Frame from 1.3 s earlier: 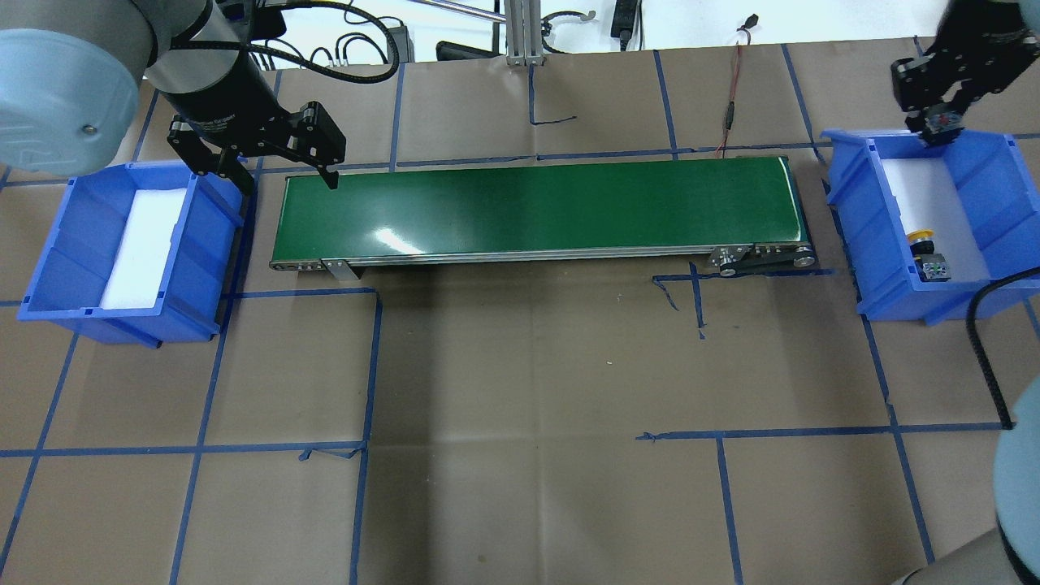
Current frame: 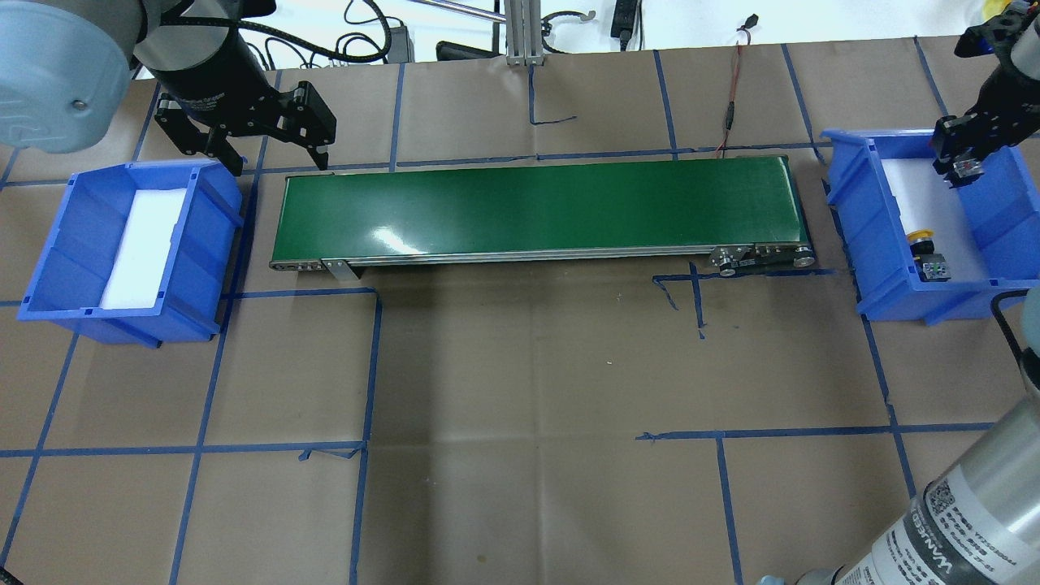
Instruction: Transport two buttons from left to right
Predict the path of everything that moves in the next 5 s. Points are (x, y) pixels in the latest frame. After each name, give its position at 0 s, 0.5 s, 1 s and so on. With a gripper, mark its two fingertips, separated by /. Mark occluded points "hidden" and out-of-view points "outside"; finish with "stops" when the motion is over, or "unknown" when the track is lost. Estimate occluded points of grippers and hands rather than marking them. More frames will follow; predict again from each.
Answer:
red-capped push button: (964, 166) (936, 189) (916, 199) stops
robot's right gripper: (945, 166)/(973, 161) (914, 196)/(940, 193) (906, 203)/(932, 200) (898, 181)/(954, 176) (942, 139)/(1012, 139) (823, 120)/(900, 110) (706, 173)/(788, 168) (699, 198)/(783, 193) stops

